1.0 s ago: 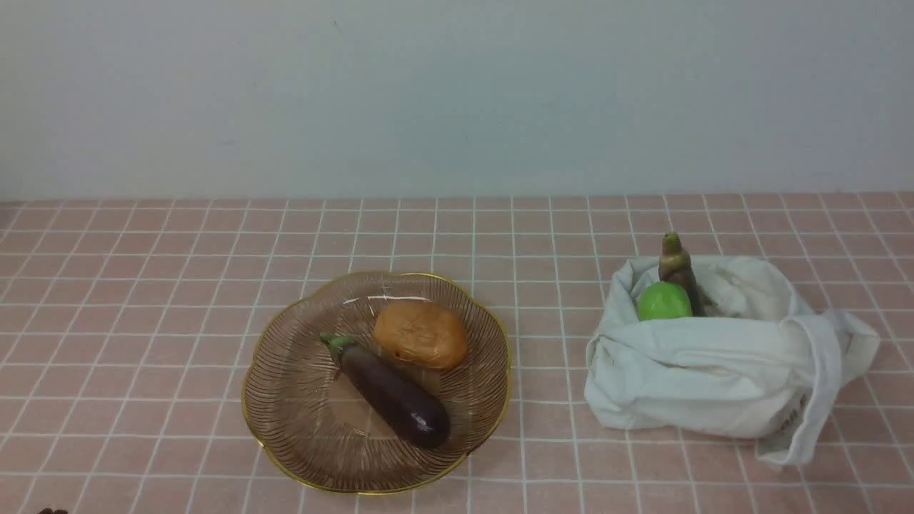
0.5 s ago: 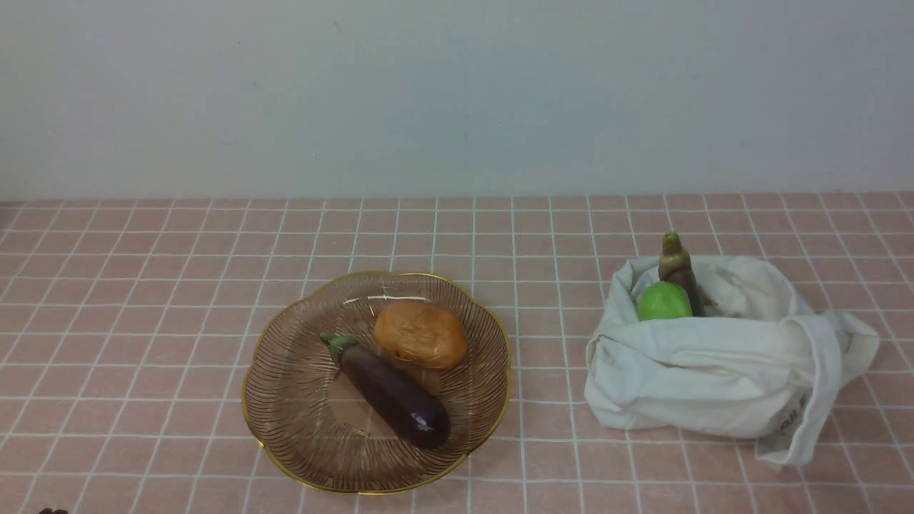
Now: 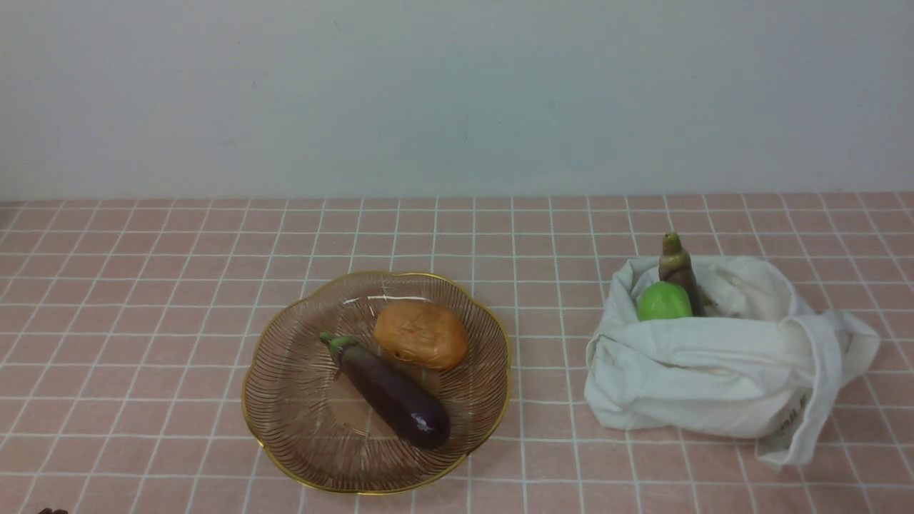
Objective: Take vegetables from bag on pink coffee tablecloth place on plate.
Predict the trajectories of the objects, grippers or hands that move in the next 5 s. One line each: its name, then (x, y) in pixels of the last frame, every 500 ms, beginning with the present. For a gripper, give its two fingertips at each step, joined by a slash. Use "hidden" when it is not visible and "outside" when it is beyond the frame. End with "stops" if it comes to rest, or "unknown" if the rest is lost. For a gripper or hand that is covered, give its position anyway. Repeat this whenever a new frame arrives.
long dark purple eggplant: (688, 308) (688, 308) (688, 308) (688, 308) (690, 295) (701, 225) (527, 210) (472, 267) (459, 338) (461, 366) (463, 366)
black robot gripper: outside outside outside (779, 224)/(781, 202) (667, 227)/(673, 213) (682, 150)/(688, 134) (515, 119)/(519, 101) (465, 184)/(459, 167) (455, 270)/(439, 255) (496, 236)/(466, 217) outside

